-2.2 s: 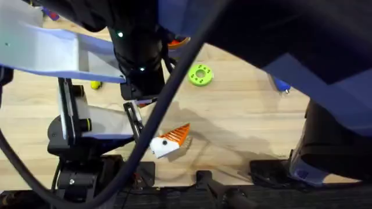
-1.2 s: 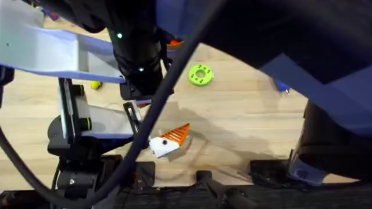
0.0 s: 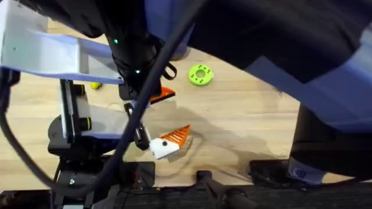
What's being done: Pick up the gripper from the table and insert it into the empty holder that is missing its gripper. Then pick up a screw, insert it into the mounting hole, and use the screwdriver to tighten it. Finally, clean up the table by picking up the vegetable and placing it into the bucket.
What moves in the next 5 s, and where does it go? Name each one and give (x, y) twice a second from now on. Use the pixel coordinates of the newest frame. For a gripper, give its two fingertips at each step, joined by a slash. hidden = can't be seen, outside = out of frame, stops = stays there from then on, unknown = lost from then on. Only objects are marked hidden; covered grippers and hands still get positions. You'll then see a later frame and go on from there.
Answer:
small black screw: hidden hidden hidden hidden (146, 94) (146, 94) (149, 104) (152, 110) stops
left gripper: (176, 93)/(190, 125) (176, 93)/(190, 125) (176, 93)/(190, 125) (176, 93)/(190, 125) (176, 93)/(190, 125) (176, 93)/(190, 125) (179, 101)/(186, 115) (182, 106)/(183, 108) stops
right gripper: (144, 94)/(148, 93) (142, 111)/(146, 111) (191, 92)/(194, 91) (240, 73)/(241, 71) (272, 60)/(272, 57) (273, 60)/(273, 57) (272, 60)/(272, 57) (269, 61)/(276, 57) (264, 61)/(283, 57) (259, 62)/(290, 57) (262, 62)/(286, 59)

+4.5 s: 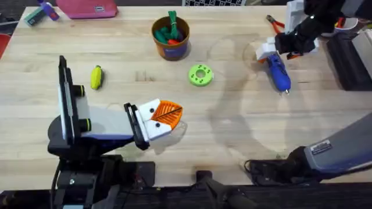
blue electric screwdriver: (277, 69) (276, 69) (275, 69) (279, 63) (306, 9) (287, 0) (236, 5) (179, 30) (132, 50) (122, 51) (112, 53)
right gripper: (259, 62)/(290, 57) (262, 62)/(286, 59) (265, 63)/(282, 61) (270, 56)/(287, 56) (302, 0)/(320, 0) (283, 0)/(305, 0) (229, 4)/(253, 1) (165, 24)/(186, 7) (112, 42)/(130, 13) (107, 53)/(122, 22) (101, 65)/(114, 30)

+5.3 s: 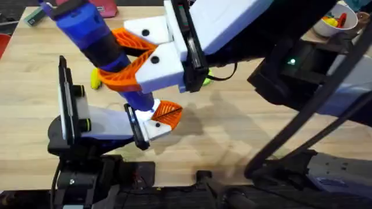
blue electric screwdriver: (106, 54) (105, 54) (108, 54) (112, 53) (113, 54) (114, 58) (115, 58) (117, 59) (118, 60) (121, 41) (162, 35)
right gripper: (98, 71)/(109, 35) (98, 70)/(110, 33) (100, 69)/(114, 34) (103, 67)/(116, 33) (106, 68)/(118, 35) (107, 73)/(119, 38) (108, 72)/(120, 38) (109, 71)/(122, 38) (110, 71)/(123, 39) (108, 52)/(121, 18) (139, 13)/(155, 0)

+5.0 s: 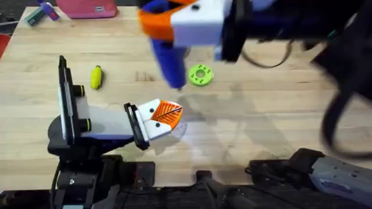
blue electric screwdriver: (162, 35) (246, 24) (256, 52) (253, 67) stops
small black screw: (152, 110) (152, 110) (152, 110) (152, 110) (148, 101) (137, 88) (123, 80) hidden hidden hidden hidden
left gripper: (182, 106)/(183, 108) (182, 106)/(183, 108) (182, 106)/(183, 108) (182, 106)/(183, 108) (178, 99)/(187, 118) (168, 85)/(186, 115) (141, 73)/(168, 96) (106, 73)/(136, 84) (70, 72)/(104, 71) (76, 76)/(99, 74) (94, 75)/(107, 75)
right gripper: (139, 13)/(155, 0) (229, 3)/(244, 0) (241, 57)/(251, 39) (239, 75)/(246, 58) (237, 75)/(245, 55) (232, 59)/(238, 44) (229, 47)/(229, 42) (235, 66)/(235, 61) (240, 85)/(240, 80) (241, 89)/(241, 84) (241, 89)/(241, 85)

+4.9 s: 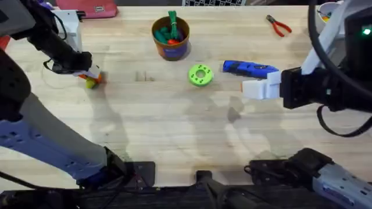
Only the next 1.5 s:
yellow toy corn: (94, 78) (120, 55) (147, 31) (163, 17)
left gripper: (89, 80)/(101, 79) (116, 56)/(128, 57) (143, 32)/(155, 35) (160, 17)/(171, 21)

